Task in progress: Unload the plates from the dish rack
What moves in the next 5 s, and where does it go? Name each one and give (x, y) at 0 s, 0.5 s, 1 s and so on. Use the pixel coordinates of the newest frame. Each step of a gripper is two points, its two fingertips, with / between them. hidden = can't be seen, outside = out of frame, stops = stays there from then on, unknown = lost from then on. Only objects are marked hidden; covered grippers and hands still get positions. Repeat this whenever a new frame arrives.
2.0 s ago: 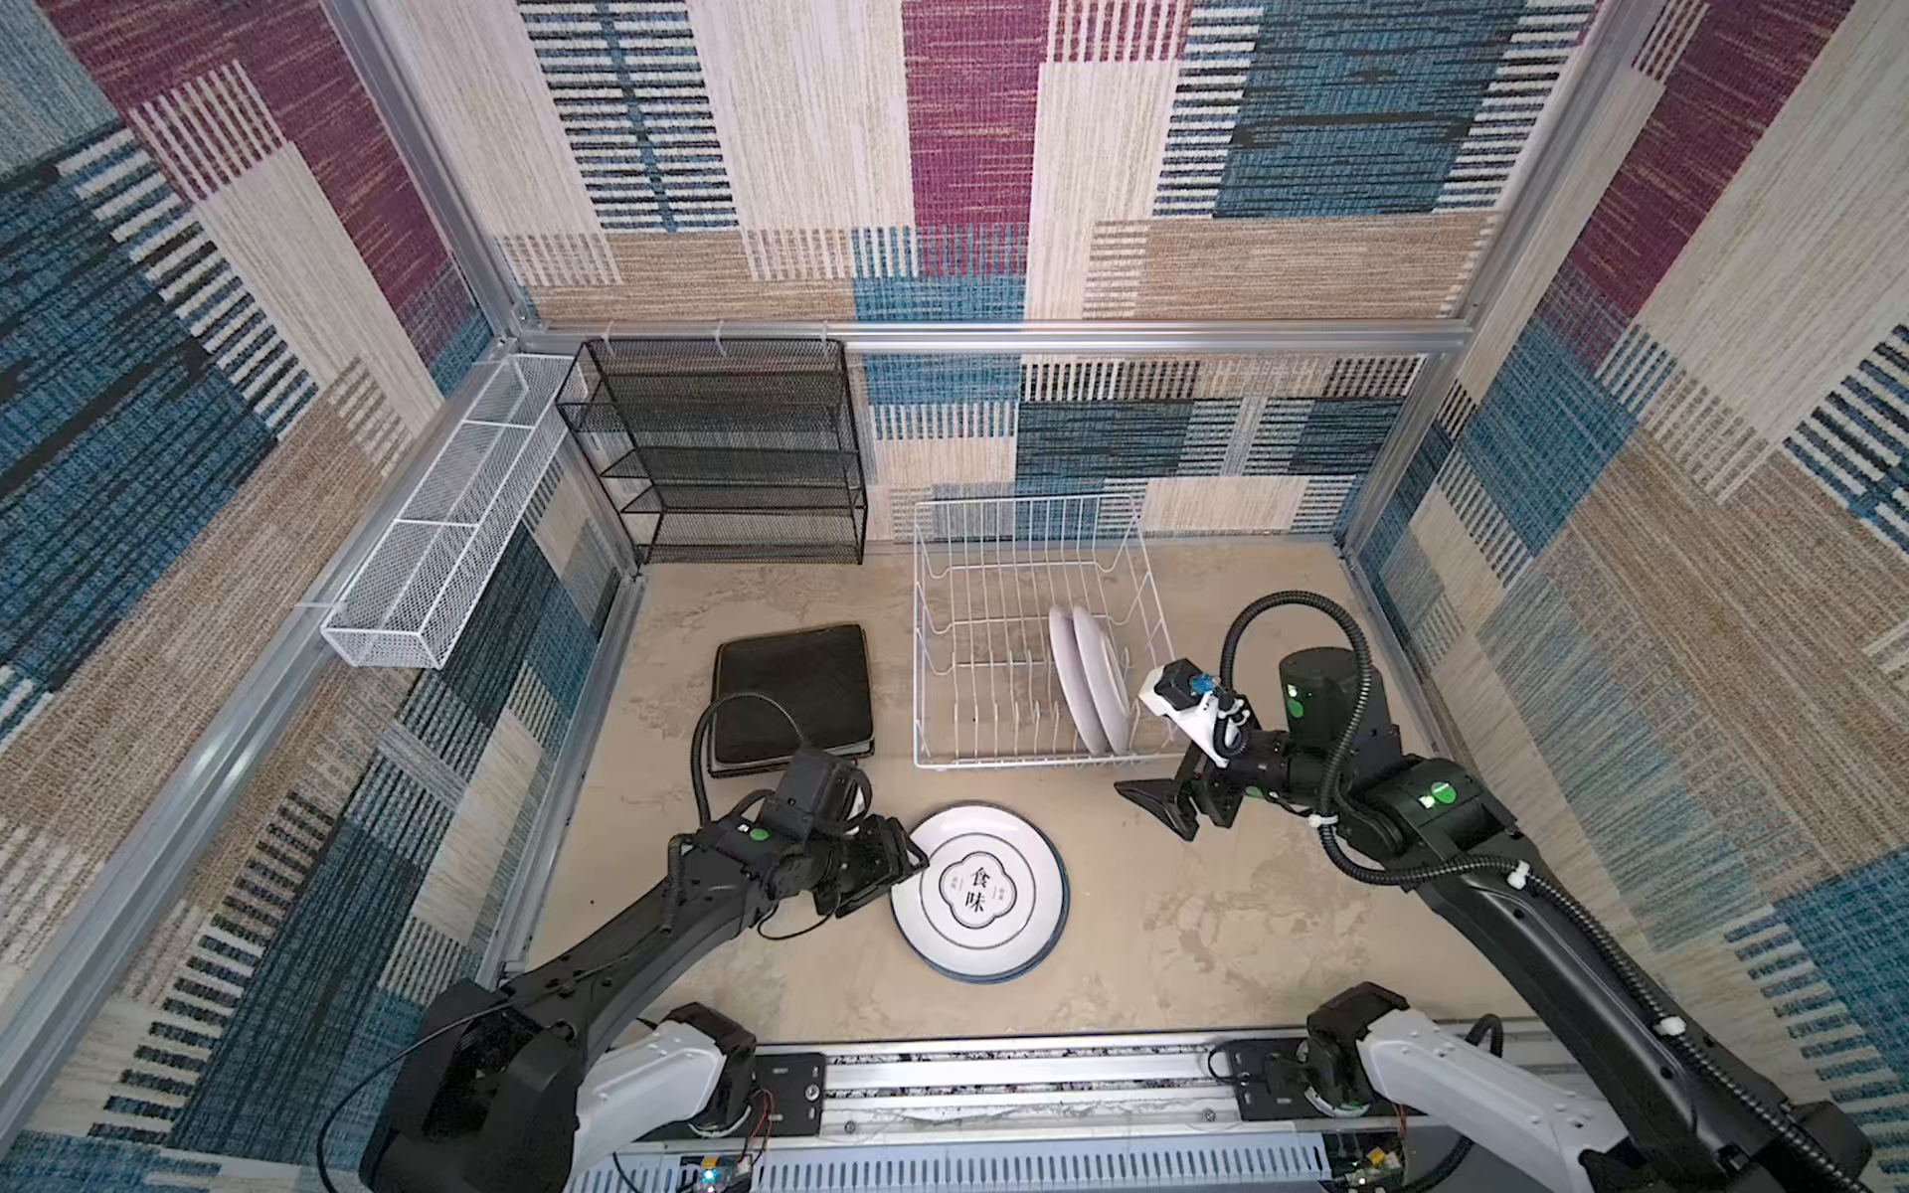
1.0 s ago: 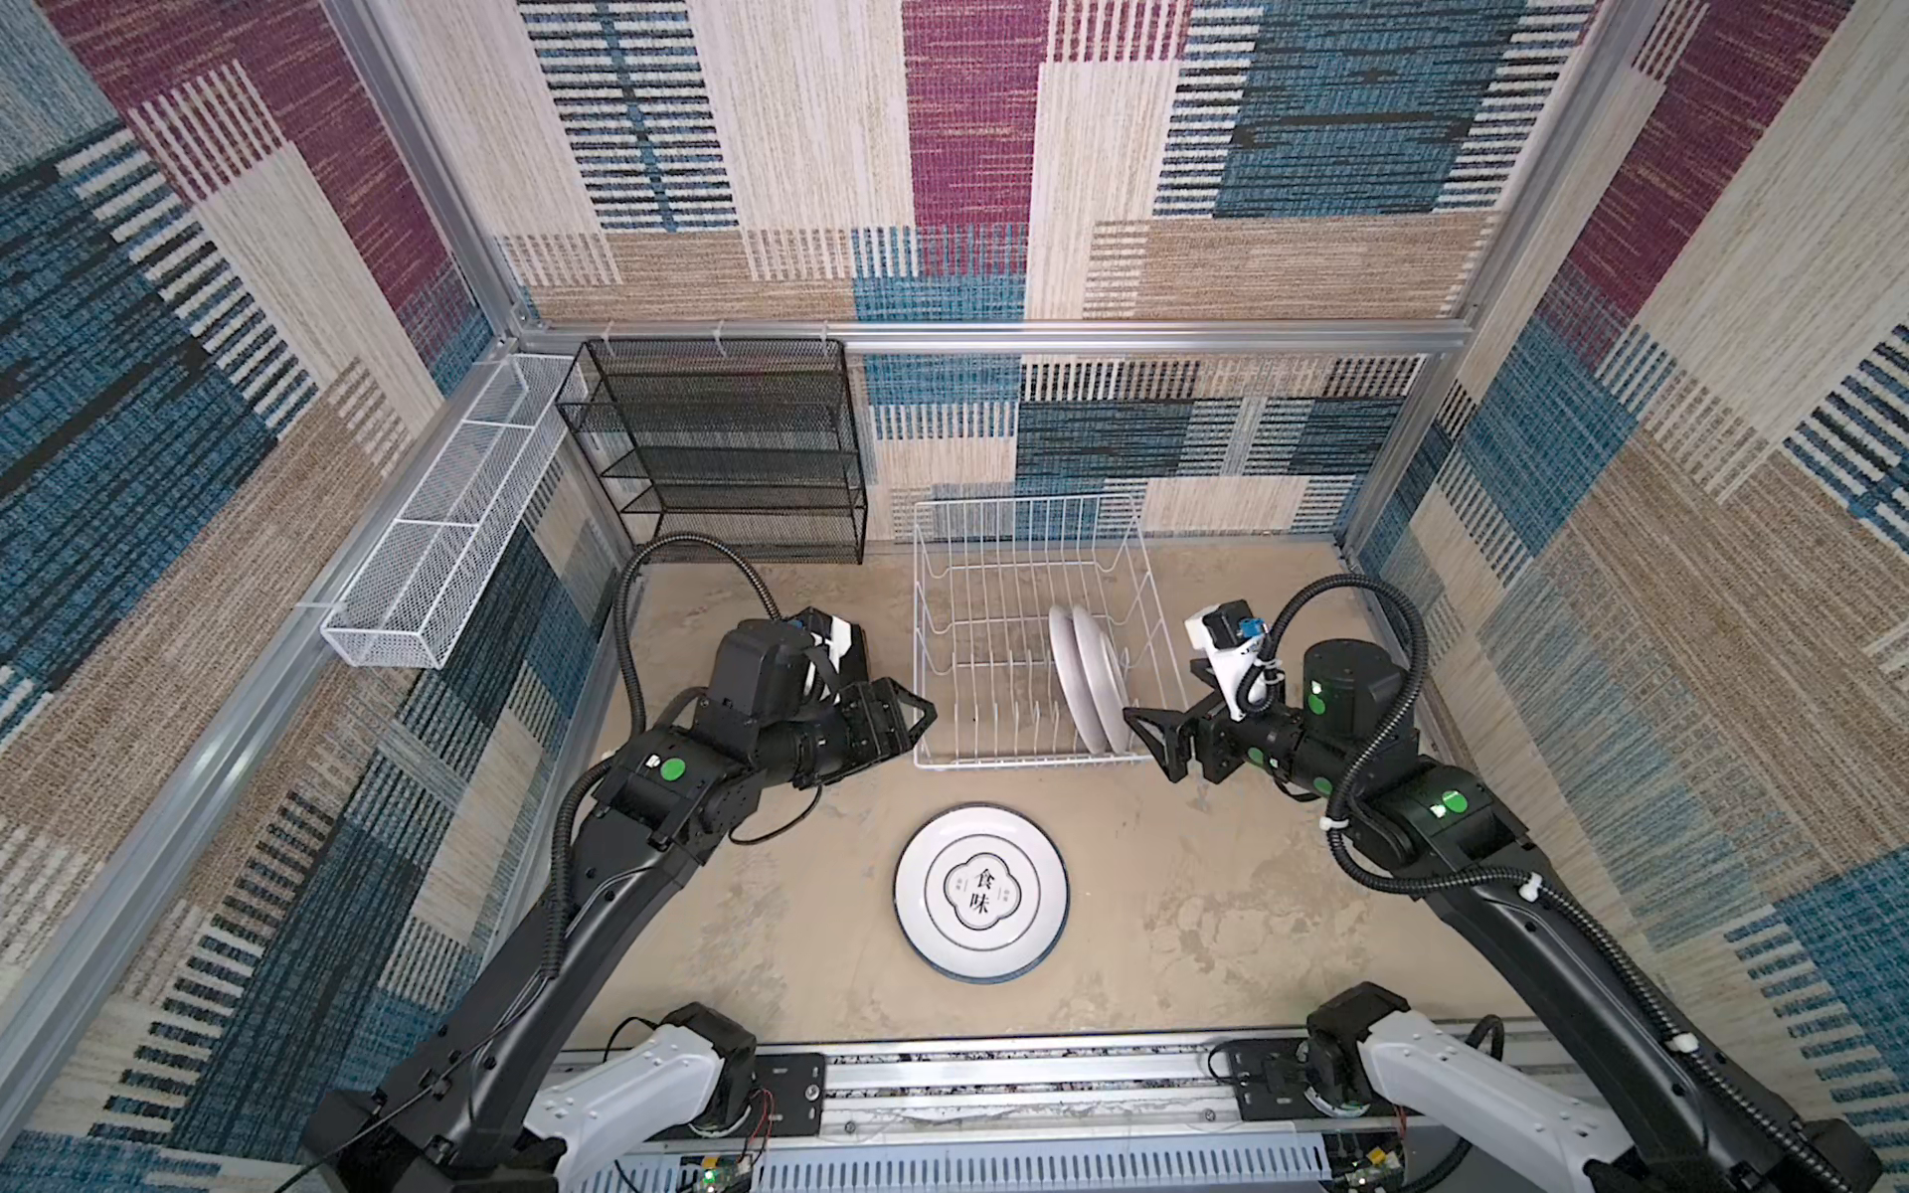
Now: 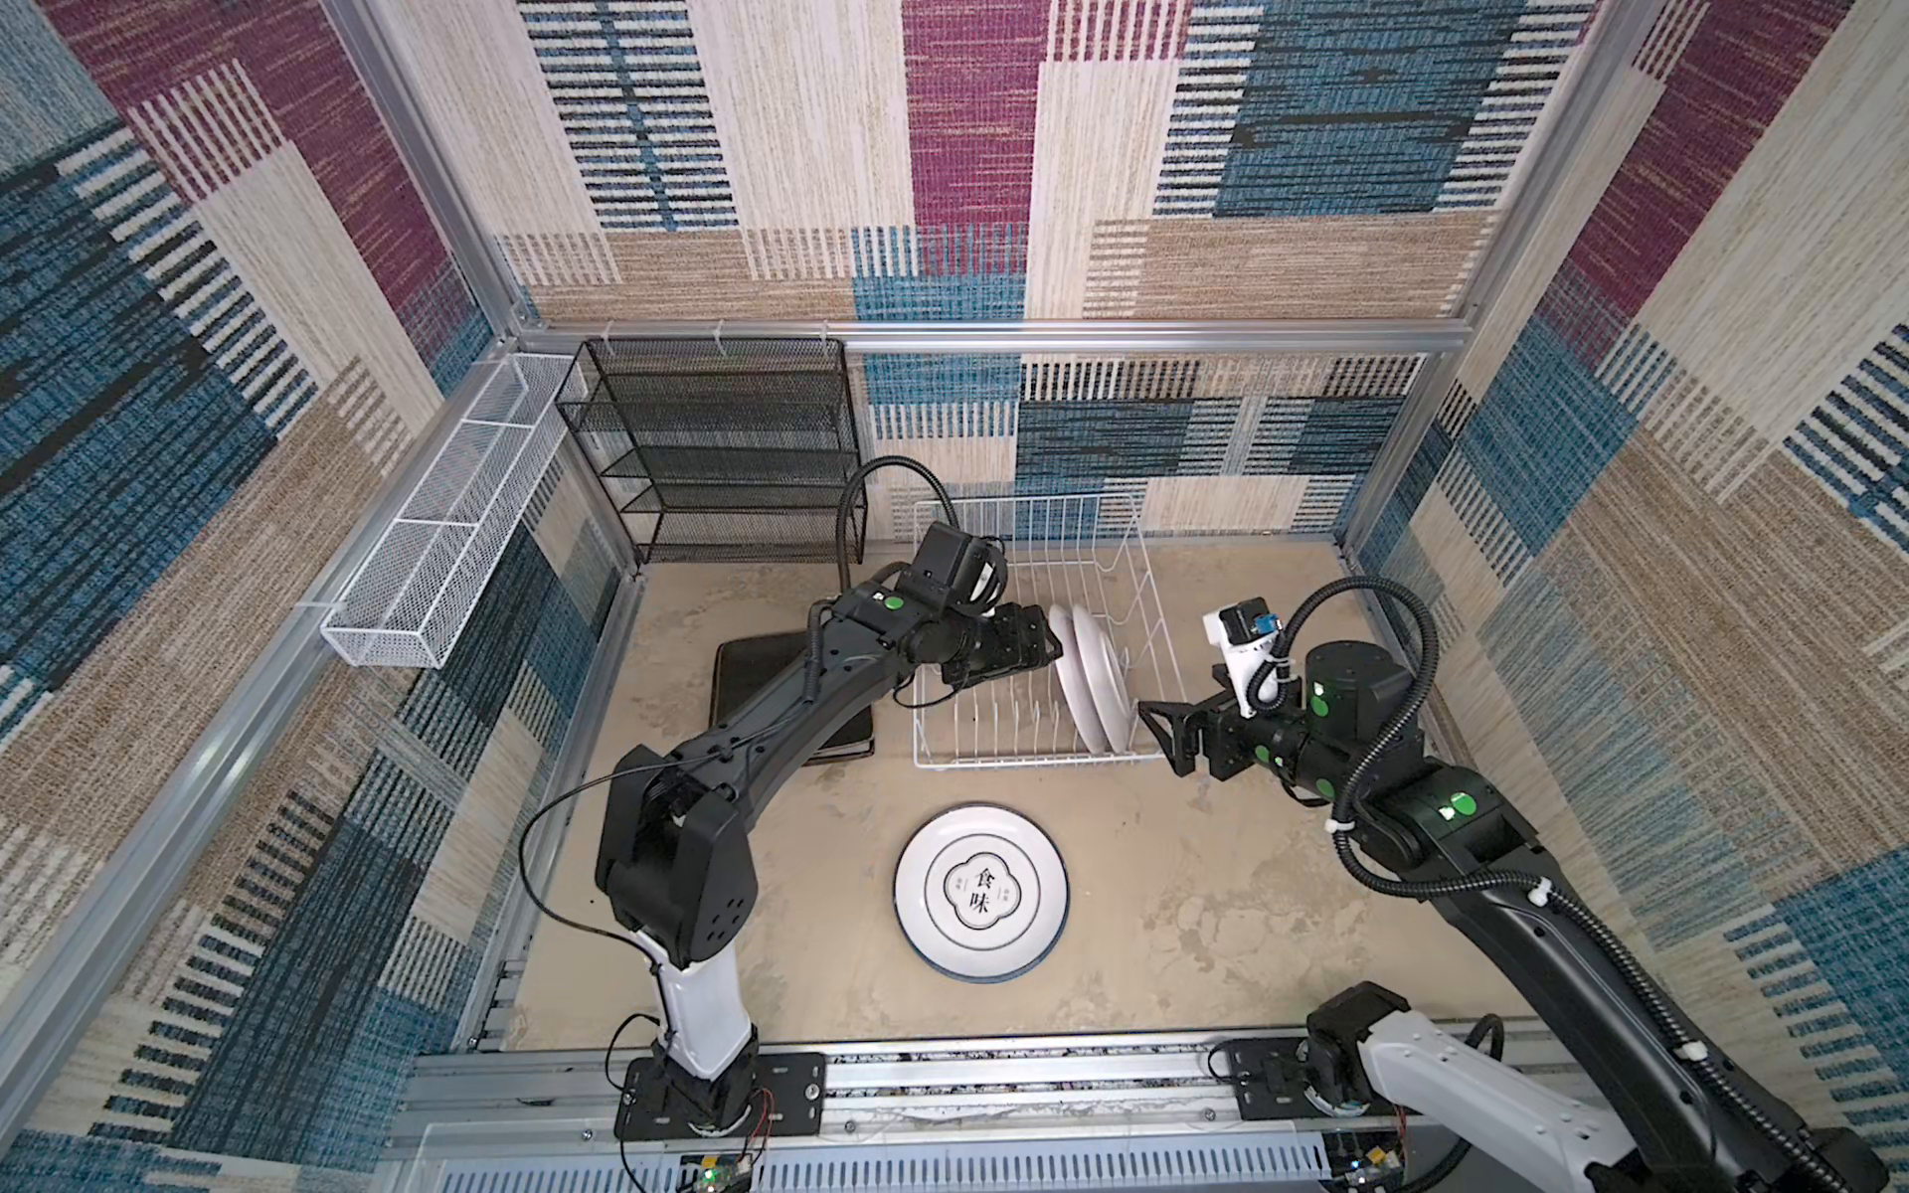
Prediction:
white plate with red characters: (1077, 680) (1077, 680) (1077, 680) (1077, 680) (1074, 682) (1083, 677) (1083, 674) (1083, 669) (1079, 659) (1062, 656) (1047, 654)
robot's left gripper: (1007, 667)/(1061, 652) (1037, 676)/(1074, 665) (1059, 677)/(1082, 669) (1072, 674)/(1082, 670) (1080, 670)/(1083, 668) (1095, 663)/(1098, 662) (1096, 659)/(1100, 658) (1093, 654)/(1098, 653) (1088, 641)/(1092, 640) (1072, 639)/(1077, 638) (1053, 643)/(1057, 642)

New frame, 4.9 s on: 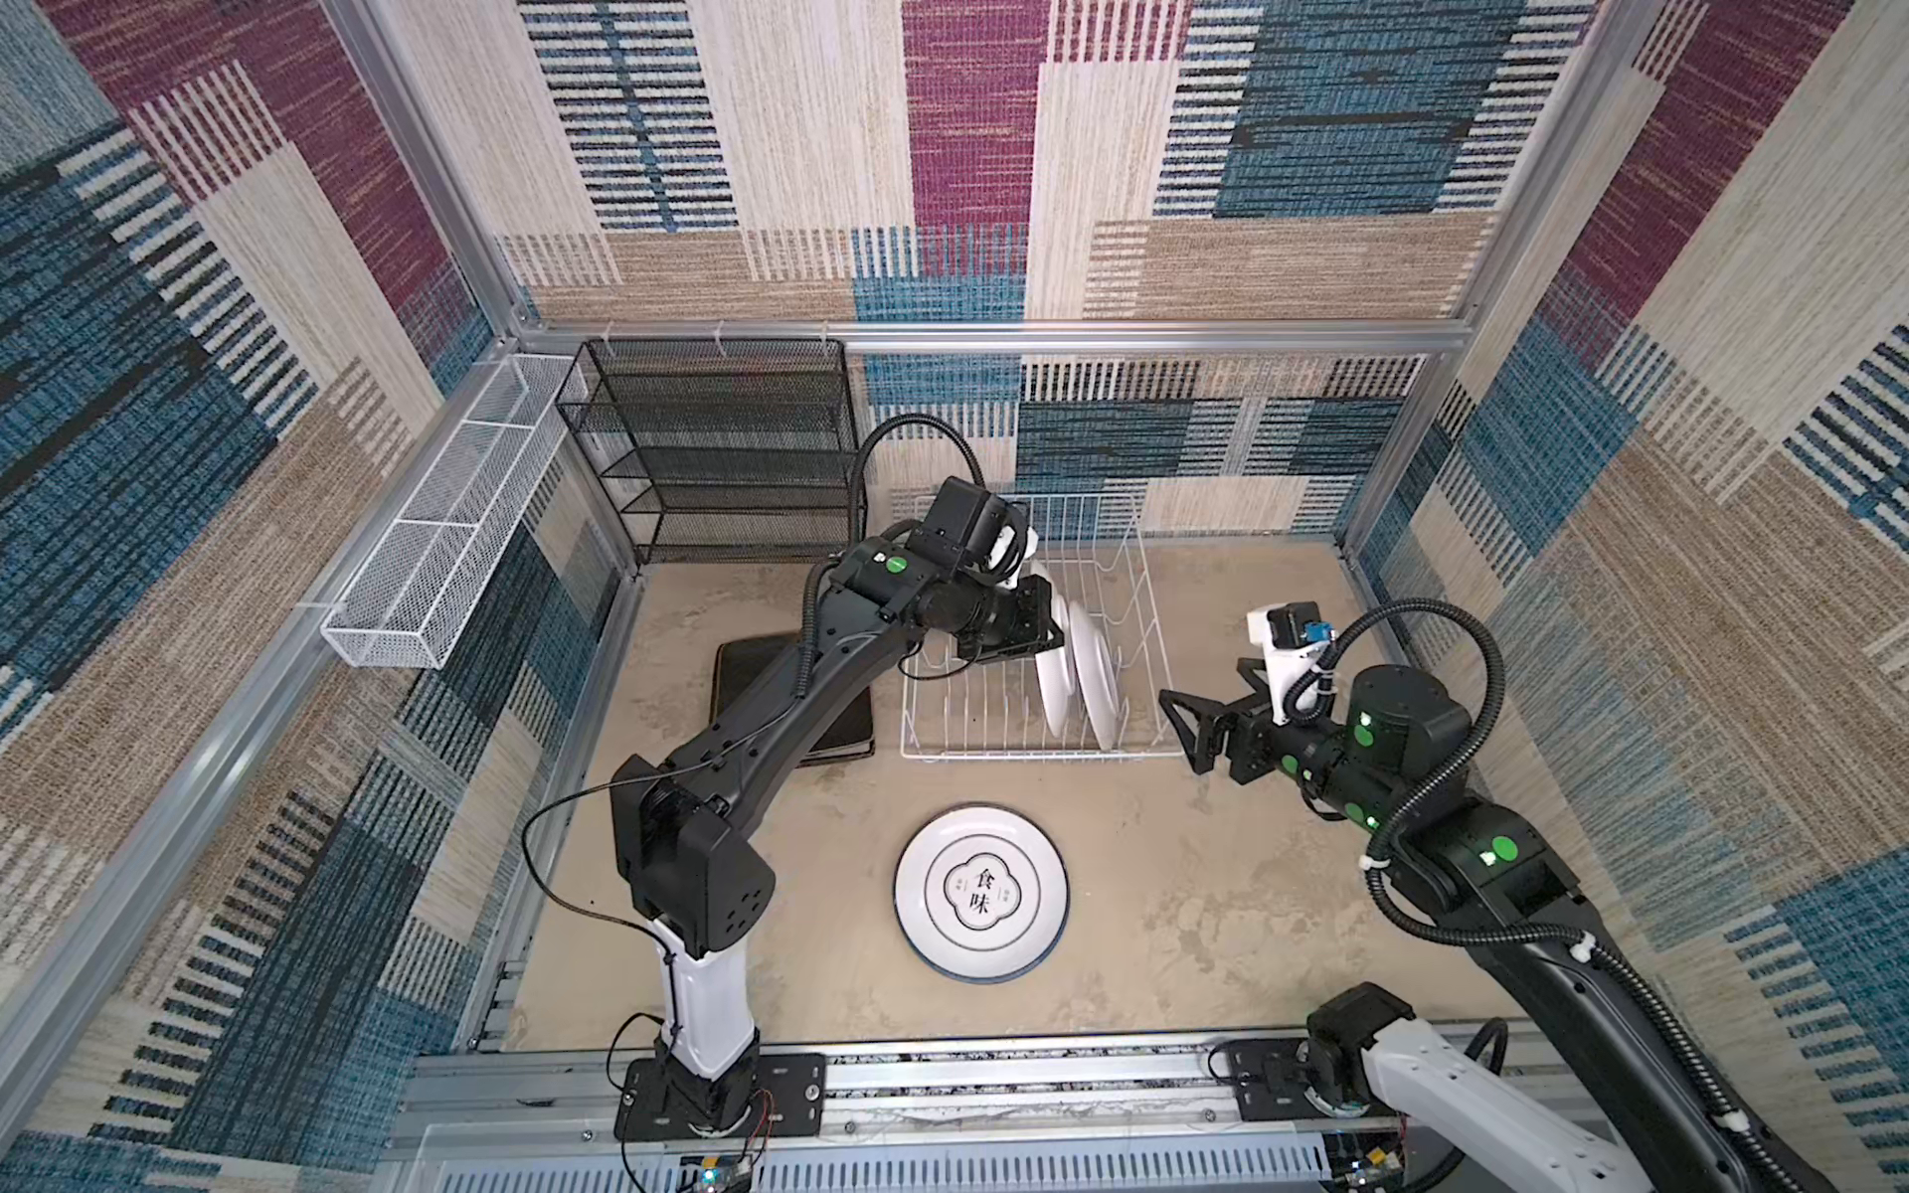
white plate with red characters: (1050, 656) (1037, 648) (1024, 639) (1015, 636) (1020, 653) (1036, 666) (1043, 663) (1046, 660) (1071, 642) stops
robot's left gripper: (1059, 641)/(1063, 640) (1034, 637)/(1039, 636) (1017, 642)/(1022, 644) (981, 699)/(985, 704) (983, 727)/(985, 732) (1015, 719)/(1015, 724) (1018, 718)/(1017, 722) (1016, 707)/(1017, 730) (955, 688)/(998, 754) (846, 661)/(930, 694) (925, 693)/(973, 678)
robot's right gripper: (1163, 694)/(1237, 665) (1153, 680)/(1225, 659) (1125, 634)/(1184, 640) (1102, 616)/(1140, 634) (1091, 620)/(1124, 638) (1085, 642)/(1109, 656) (1093, 656)/(1101, 661) (1101, 650)/(1104, 653) (1131, 631)/(1134, 634) stops

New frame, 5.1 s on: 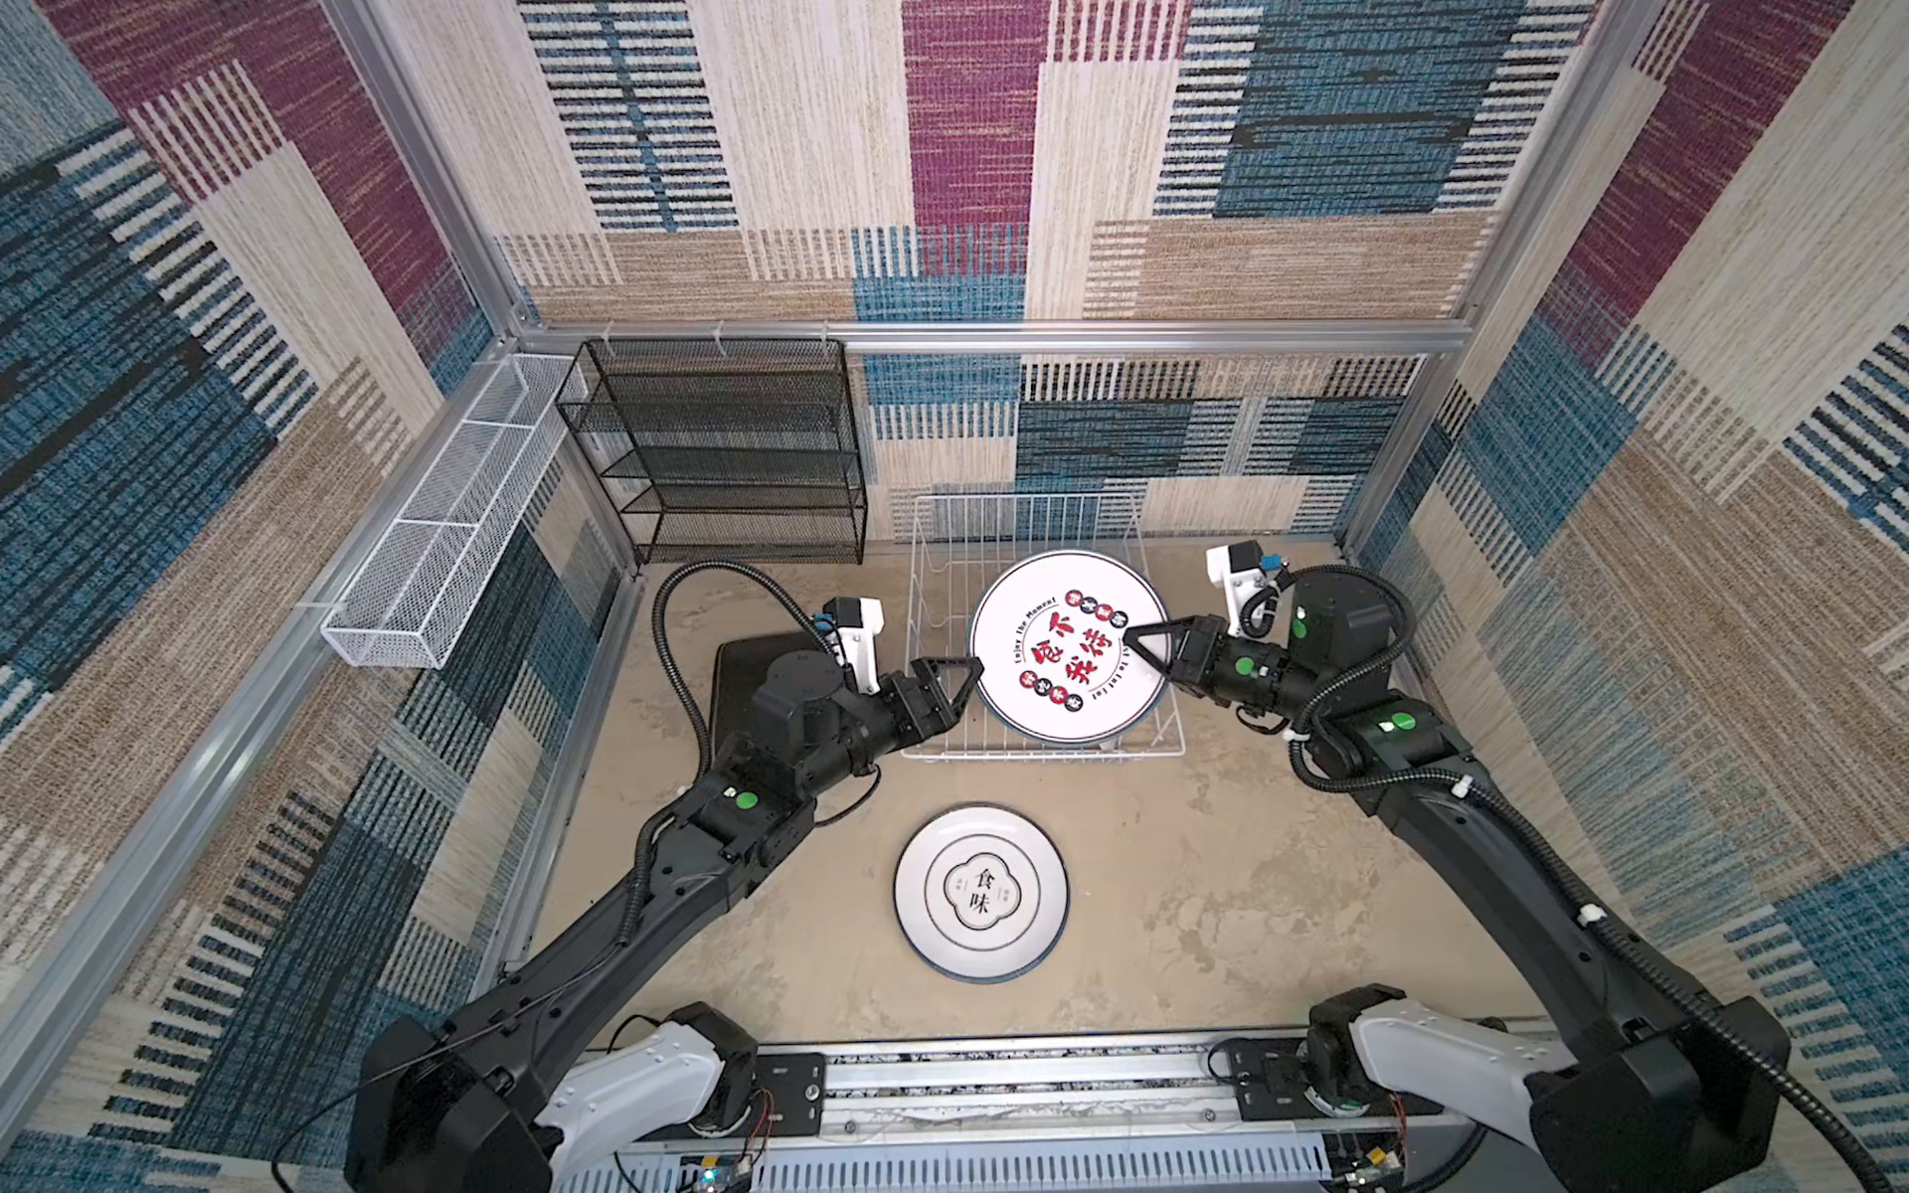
white plate with red characters: (1071, 647) (1058, 656) (1053, 657) (1046, 668) (1009, 698) (964, 785) (946, 864) (951, 894) stops
robot's left gripper: (937, 683)/(980, 665) (999, 672)/(1018, 659) (1012, 663)/(1016, 660) (1005, 667)/(1008, 664) (966, 695)/(970, 692) (917, 782)/(921, 779) (897, 864)/(902, 862) (907, 891)/(912, 888) (916, 888)/(921, 885) (903, 887)/(932, 868) (885, 882)/(926, 862)
robot's right gripper: (1127, 634)/(1130, 637) (1109, 645)/(1112, 647) (1105, 643)/(1108, 646) (1111, 629)/(1126, 635) (1123, 628)/(1166, 609) (1131, 710)/(1173, 642) (1104, 794)/(1133, 708) stops

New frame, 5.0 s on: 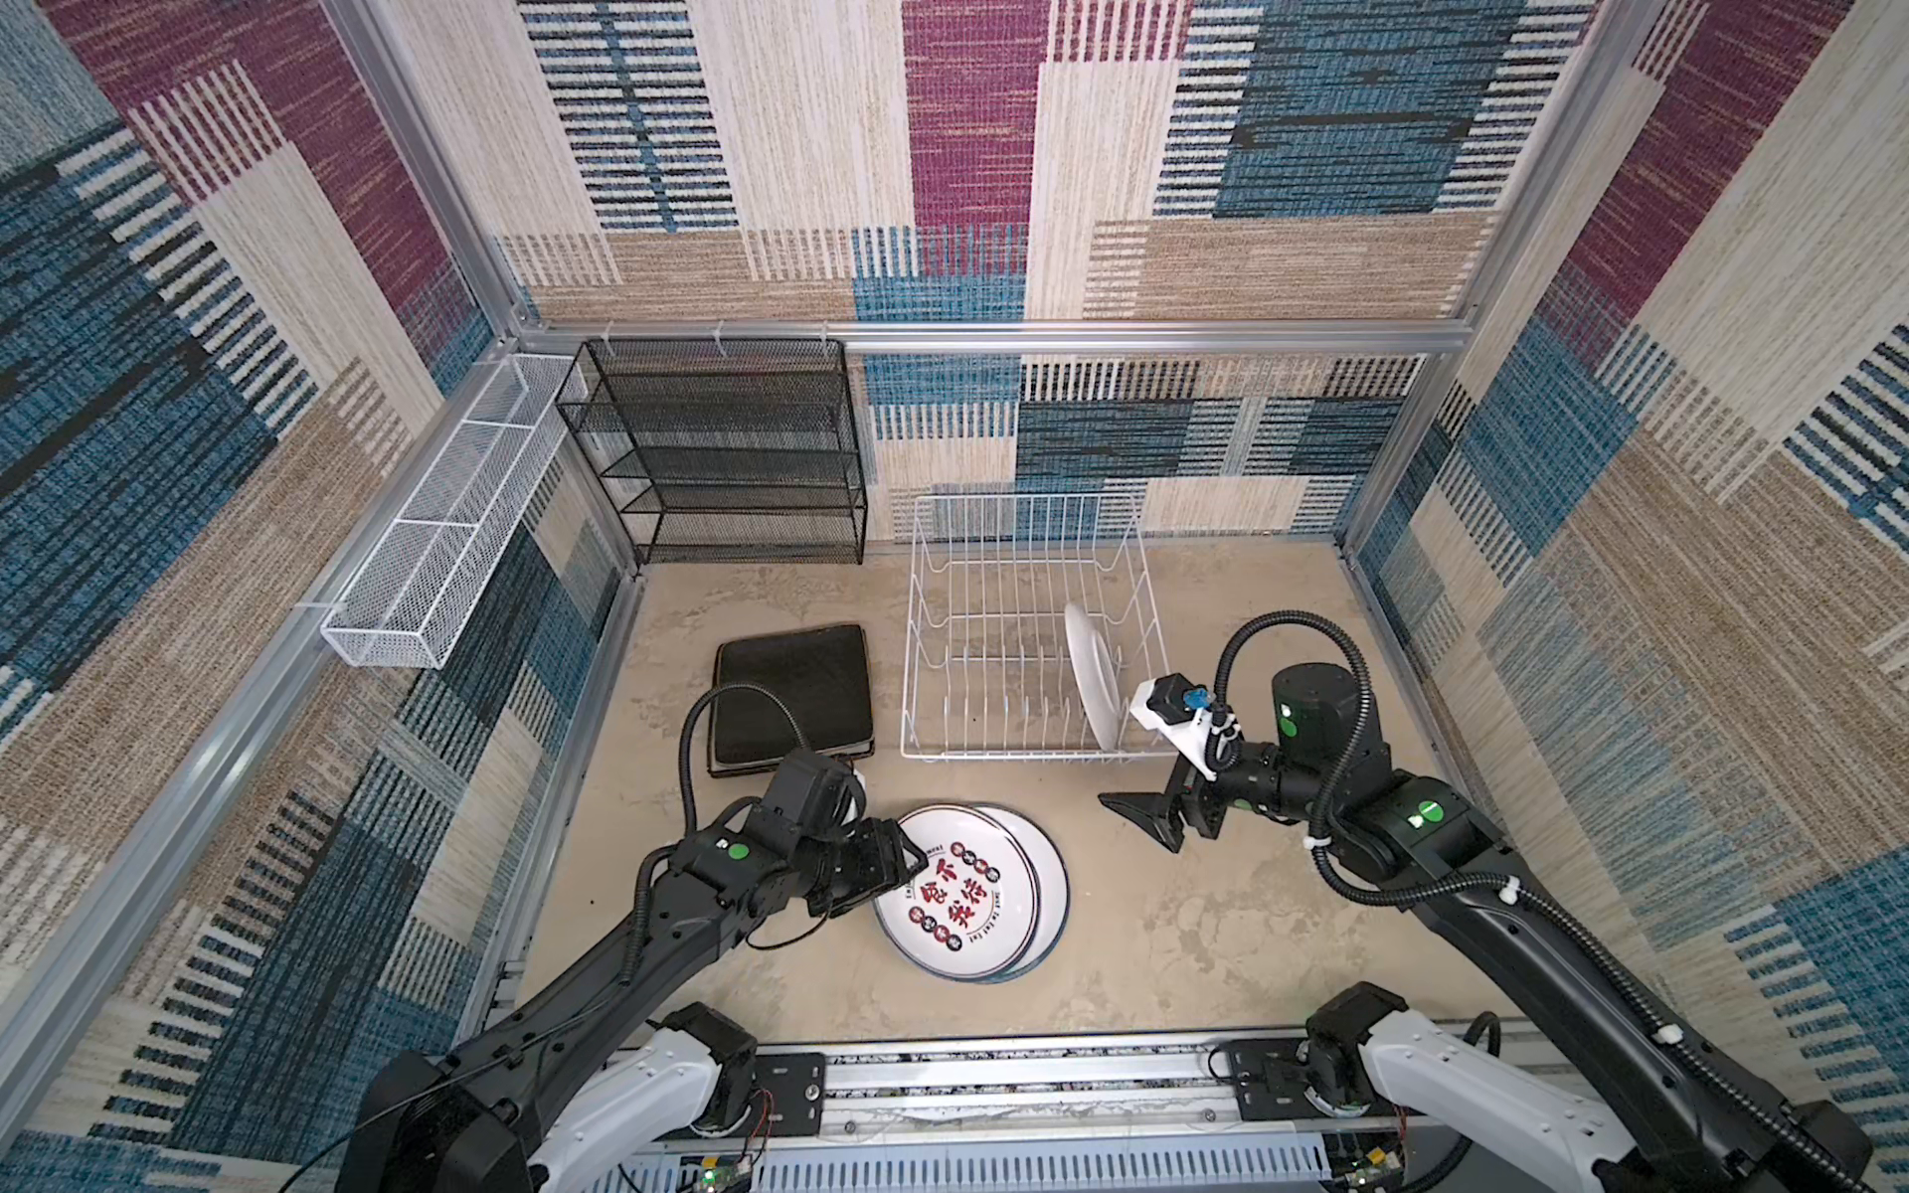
robot's left gripper: (885, 882)/(926, 862) (889, 872)/(933, 852) (879, 864)/(930, 843) (873, 809)/(928, 789) (902, 694)/(961, 681) (983, 653)/(1051, 643) (1045, 659)/(1108, 652) (1072, 681)/(1111, 674) (1080, 683)/(1105, 676) (1106, 674)/(1112, 673) (1110, 665)/(1115, 663)
robot's right gripper: (1101, 798)/(1135, 717) (1101, 797)/(1136, 717) (1105, 792)/(1144, 716) (1112, 760)/(1165, 695) (1148, 701)/(1220, 669) (1172, 690)/(1246, 671) (1178, 688)/(1254, 675) stops

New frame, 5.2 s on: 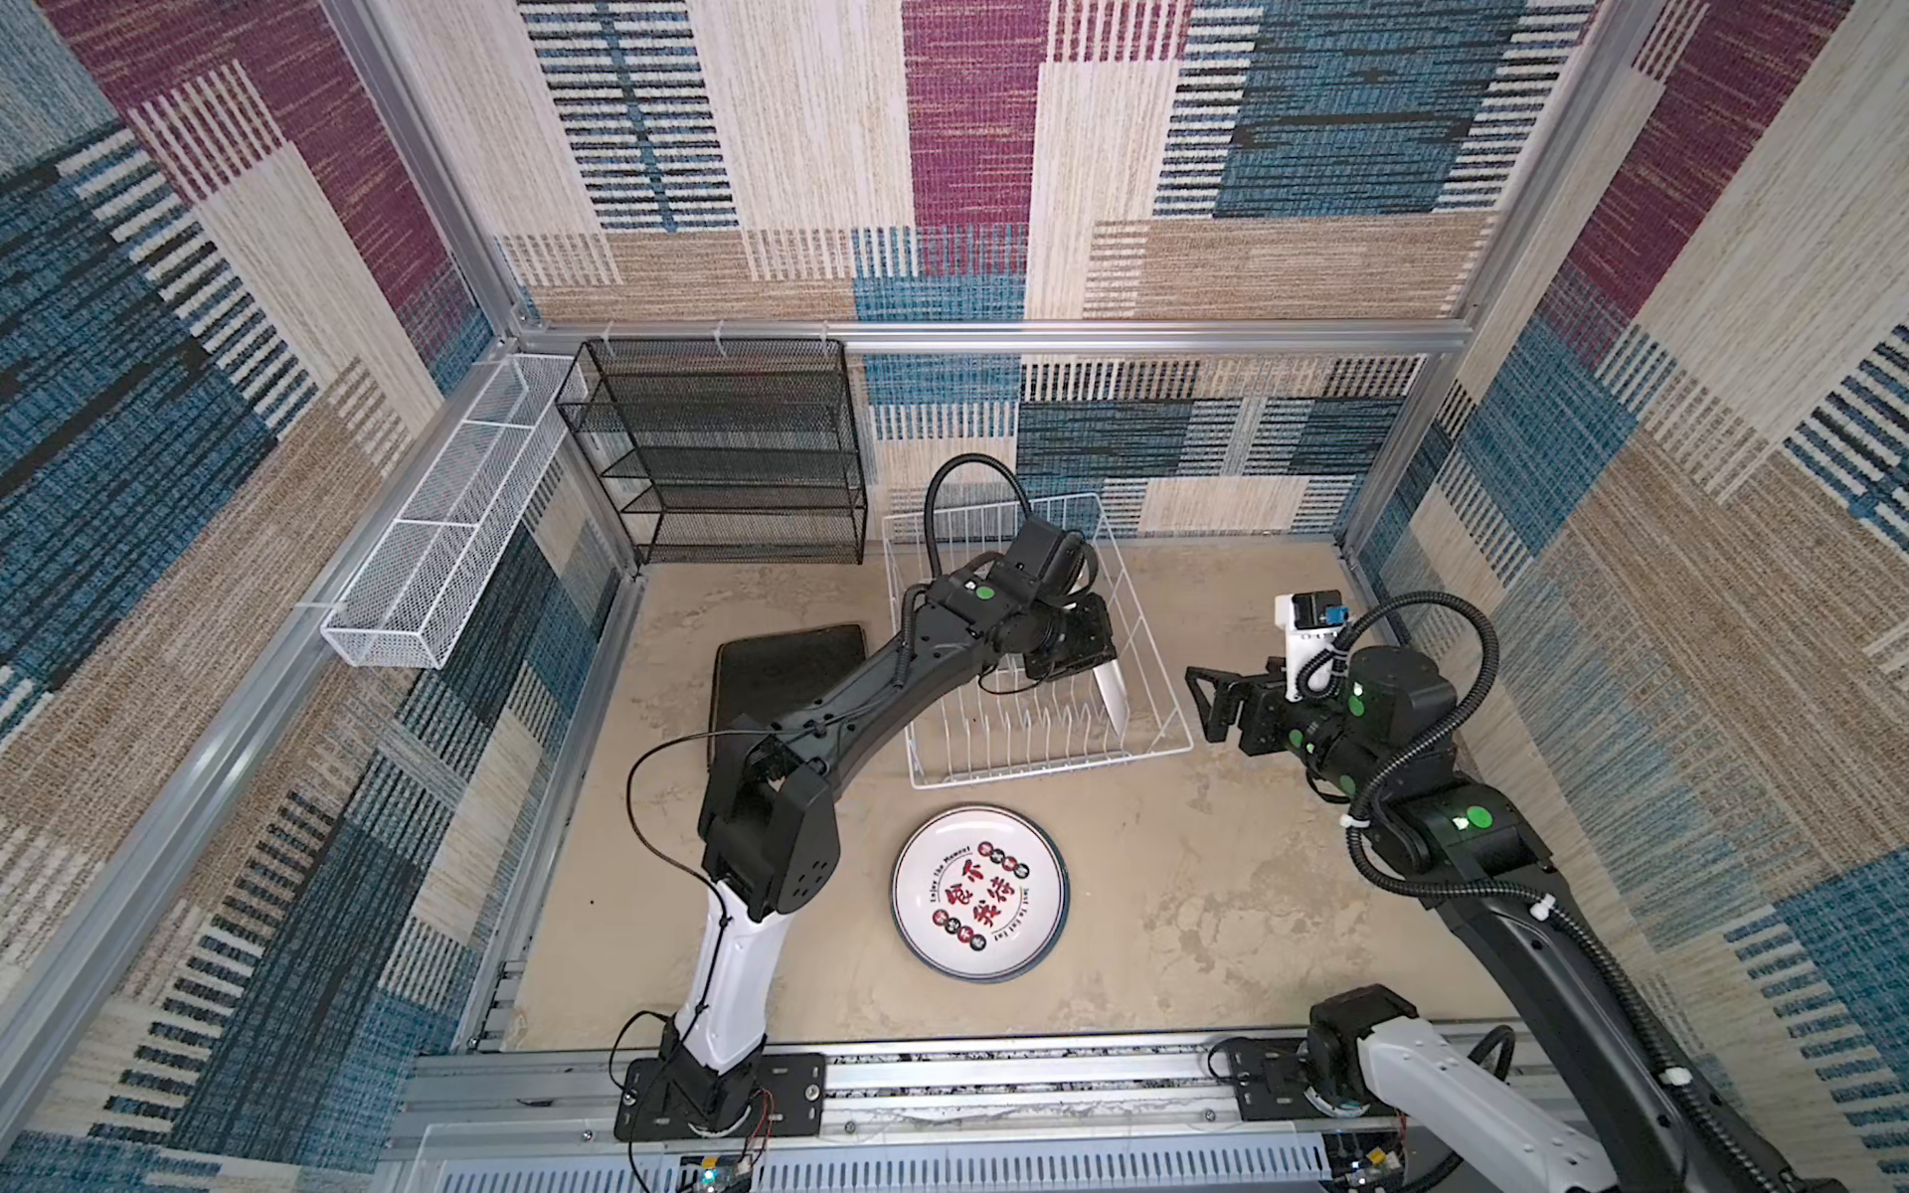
white plate with orange sunburst: (1101, 656) (1090, 599) (1040, 600) (1006, 634) (1025, 650) (1040, 652) (1056, 636) (1084, 607) (1098, 605) (1080, 620) (1064, 632)
robot's left gripper: (1112, 655)/(1117, 653) (1113, 594)/(1119, 594) (1021, 649)/(1026, 653) (981, 695)/(984, 701) (1008, 696)/(1008, 701) (1014, 702)/(1014, 707) (1015, 663)/(1023, 719) (1028, 671)/(1063, 755) (925, 681)/(1013, 729) (924, 675)/(988, 668) (1016, 643)/(1036, 635)
robot's right gripper: (1190, 672)/(1267, 663) (1187, 643)/(1261, 639) (1149, 602)/(1203, 610) (1107, 581)/(1143, 595) (1081, 624)/(1112, 638) (1095, 652)/(1100, 656) (1108, 645)/(1111, 647) (1148, 605)/(1151, 607) (1159, 614)/(1163, 616) (1139, 616)/(1142, 618) (1119, 629)/(1122, 630)

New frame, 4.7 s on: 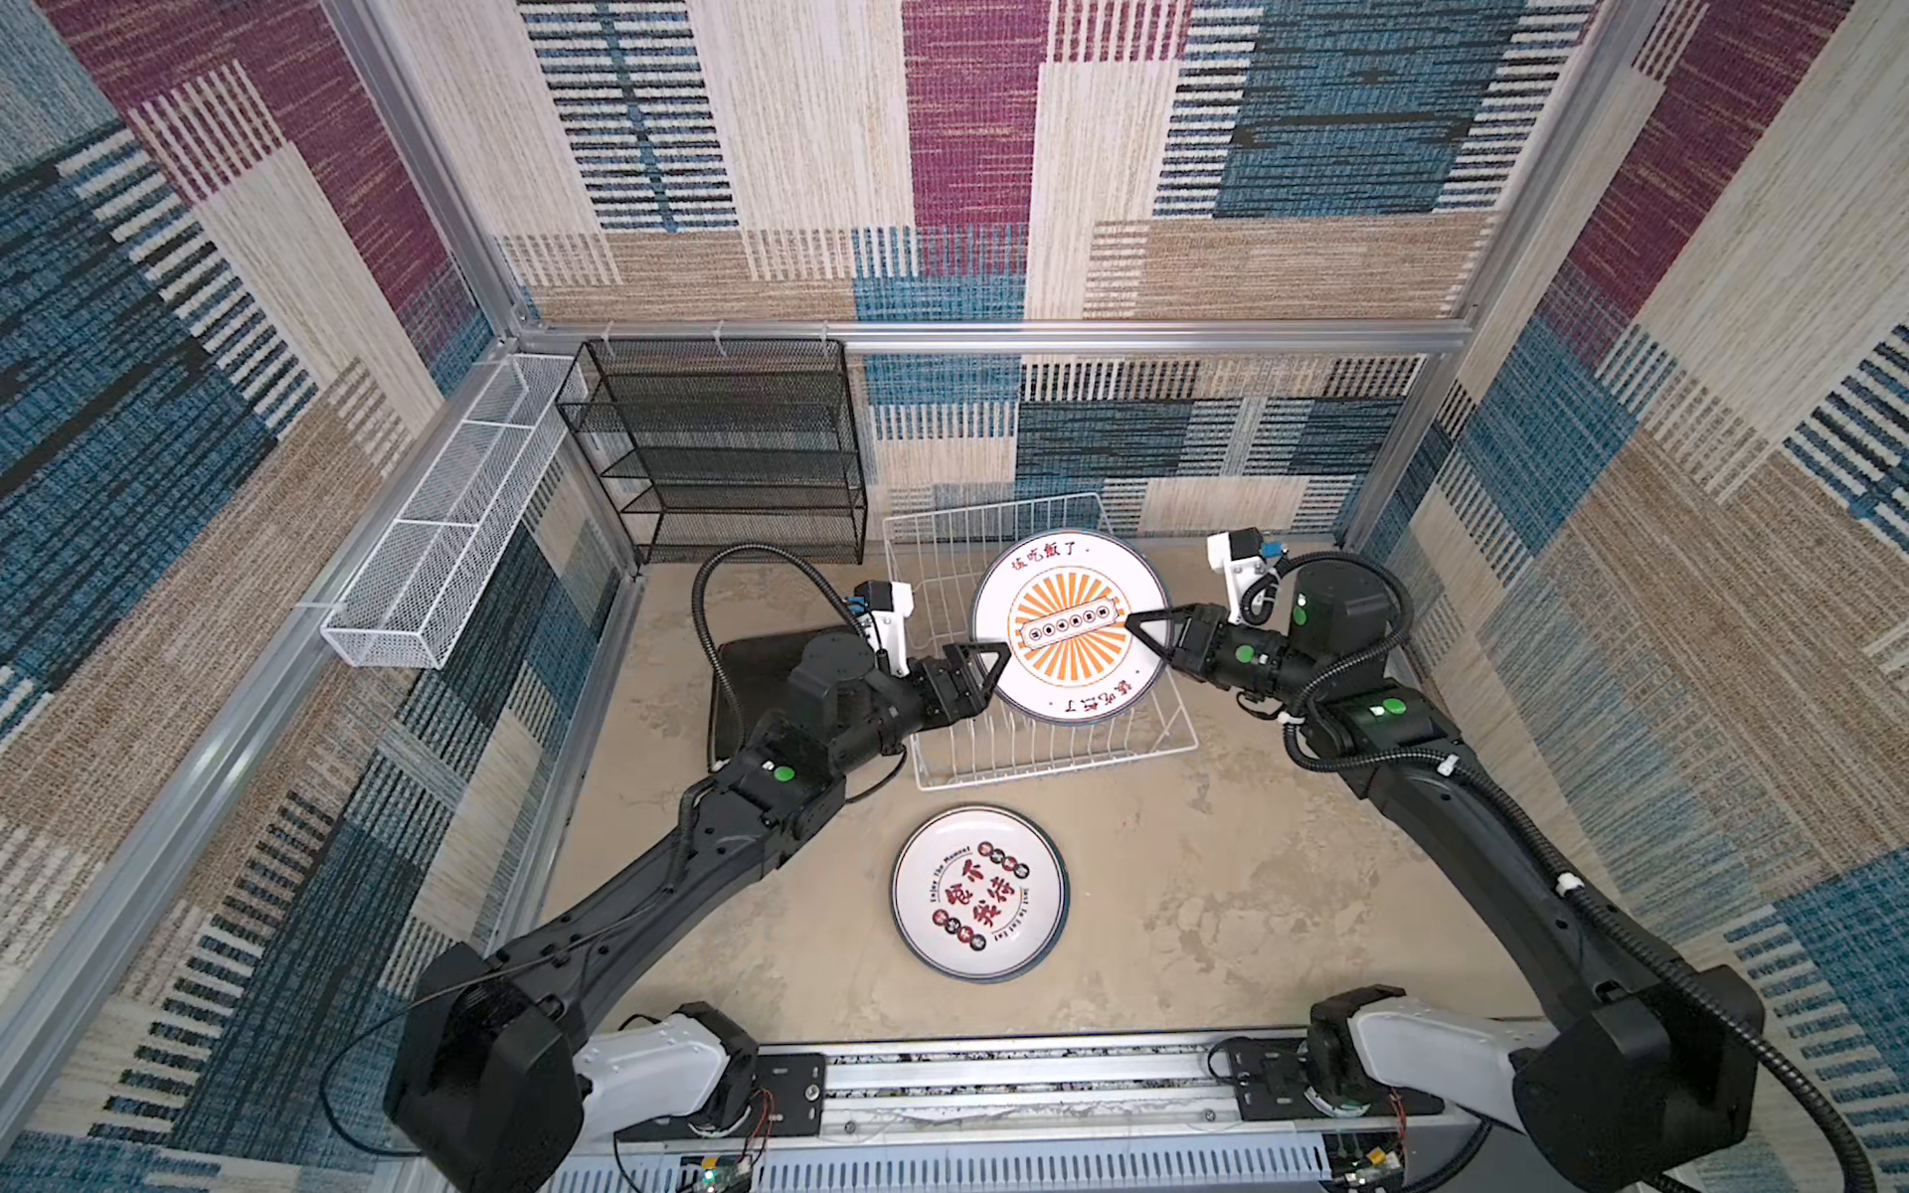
white plate with orange sunburst: (1068, 626) (1062, 635) (1053, 656) (998, 712) (956, 803) (941, 880) (948, 899) (958, 891) stops
robot's left gripper: (959, 665)/(1008, 650) (1026, 644)/(1033, 640) (1007, 657)/(1011, 654) (954, 699)/(959, 697) (907, 800)/(912, 797) (897, 879)/(902, 875) (906, 904)/(911, 900) (917, 890)/(938, 872) (896, 887)/(942, 853) (888, 894)/(938, 860) (897, 881)/(955, 846)
robot's right gripper: (1129, 620)/(1131, 622) (1119, 630)/(1121, 632) (1114, 625)/(1129, 633) (1127, 633)/(1172, 617) (1136, 693)/(1183, 649) (1147, 767)/(1187, 693) (1133, 786)/(1172, 711) stops

